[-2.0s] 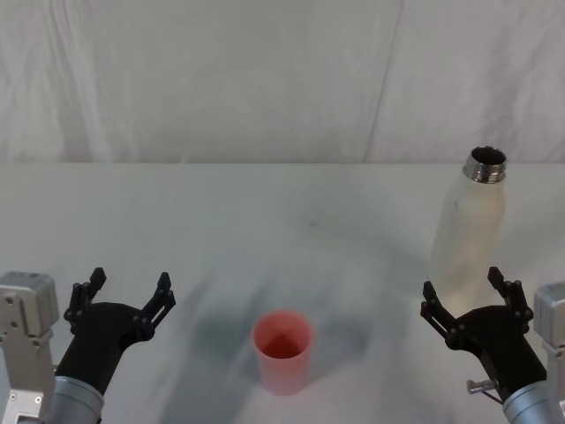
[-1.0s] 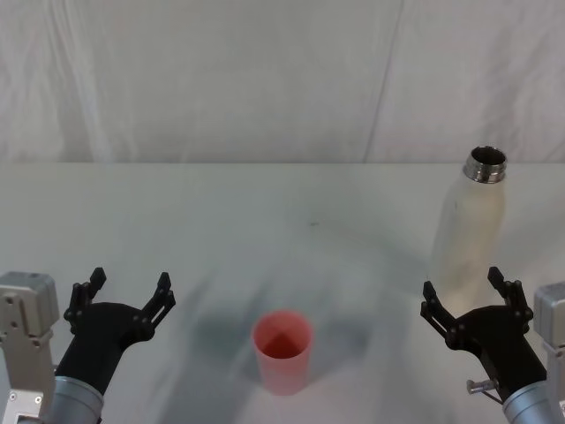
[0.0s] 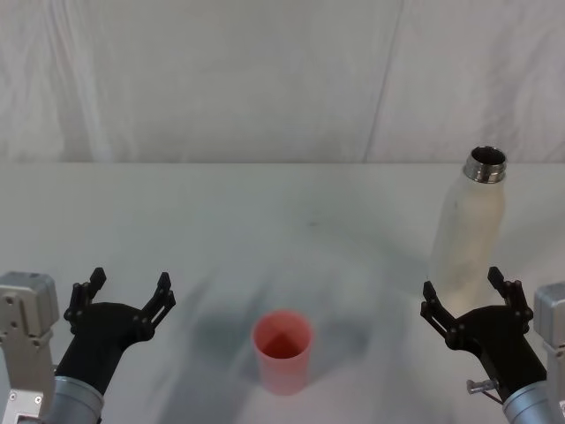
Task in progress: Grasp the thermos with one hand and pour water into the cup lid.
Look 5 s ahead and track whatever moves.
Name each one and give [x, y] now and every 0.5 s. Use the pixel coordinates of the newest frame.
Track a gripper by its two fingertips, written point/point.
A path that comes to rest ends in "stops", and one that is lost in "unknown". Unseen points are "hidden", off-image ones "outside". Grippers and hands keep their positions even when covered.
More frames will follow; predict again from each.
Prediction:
robot's right gripper: [423, 279]/[484, 267] [423, 279]/[484, 267] [423, 279]/[484, 267] [423, 279]/[484, 267] [422, 281]/[482, 269] [438, 262]/[495, 254] [445, 251]/[501, 243] [437, 252]/[491, 243] [436, 256]/[489, 247] [434, 250]/[486, 241] [431, 246]/[483, 238]

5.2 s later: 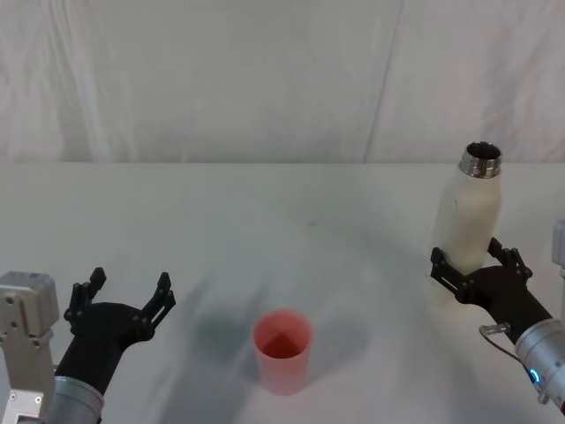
white thermos with steel neck: [464, 230] [464, 229] [466, 231] [466, 230] [465, 230] [465, 230] [464, 228] [459, 223] [454, 220] [446, 229] [430, 243]
robot's right gripper: [430, 247]/[482, 239] [426, 247]/[478, 239] [427, 242]/[479, 236] [426, 239]/[477, 233] [425, 238]/[476, 233] [426, 239]/[475, 233] [426, 239]/[475, 233] [421, 234]/[472, 223] [422, 236]/[476, 213] [419, 248]/[472, 214] [405, 259]/[454, 219]

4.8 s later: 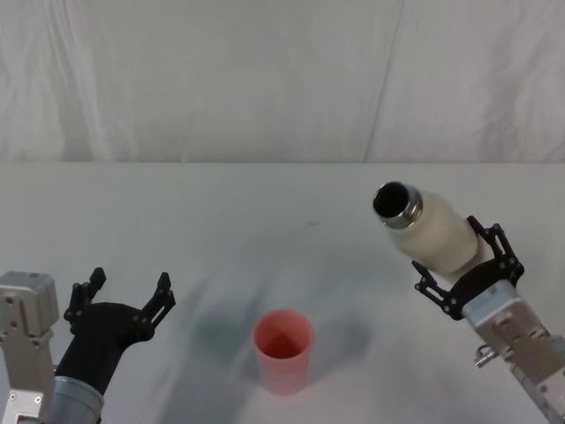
white thermos with steel neck: [438, 236] [418, 254] [413, 260] [408, 265] [399, 264] [386, 265] [382, 267] [380, 267] [377, 268] stops
robot's right gripper: [411, 254]/[462, 216] [395, 268]/[440, 224] [389, 288]/[422, 241] [396, 280]/[422, 233] [389, 276]/[413, 230] [377, 278]/[397, 231] [374, 280]/[392, 234] [373, 279]/[391, 232] [369, 281]/[387, 235] stops

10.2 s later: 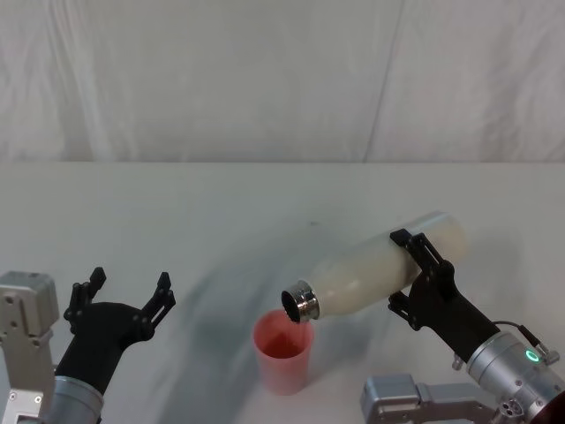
white thermos with steel neck: [377, 267] [377, 267] [378, 268] [378, 269] [379, 268] [378, 267] [377, 267] [377, 266] [377, 254] [404, 232] [450, 225]
robot's right gripper: [372, 278]/[385, 233] [372, 278]/[386, 233] [372, 278]/[386, 233] [372, 280]/[386, 234] [373, 279]/[387, 234] [372, 277]/[386, 232] [372, 278]/[385, 233] [372, 279]/[387, 233] [365, 273]/[391, 224] [377, 252]/[423, 207] [414, 247]/[466, 215]

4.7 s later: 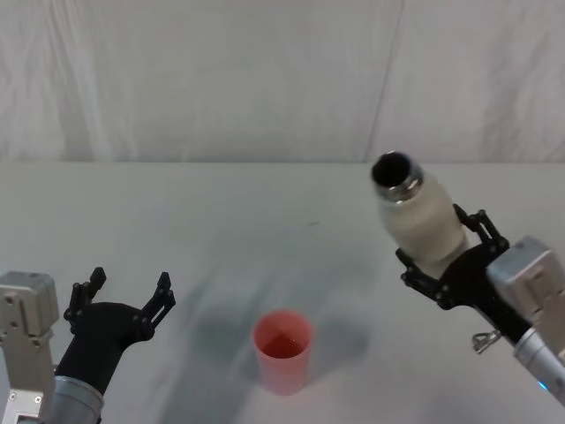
white thermos with steel neck: [422, 223] [467, 226] [492, 227] [482, 221] [471, 220] [466, 220] [466, 222] [465, 224] stops
robot's right gripper: [391, 247]/[442, 206] [427, 249]/[480, 222] [452, 243]/[502, 229] [442, 232]/[489, 220] [432, 229]/[478, 219] [429, 234]/[474, 223] [426, 237]/[472, 226] stops

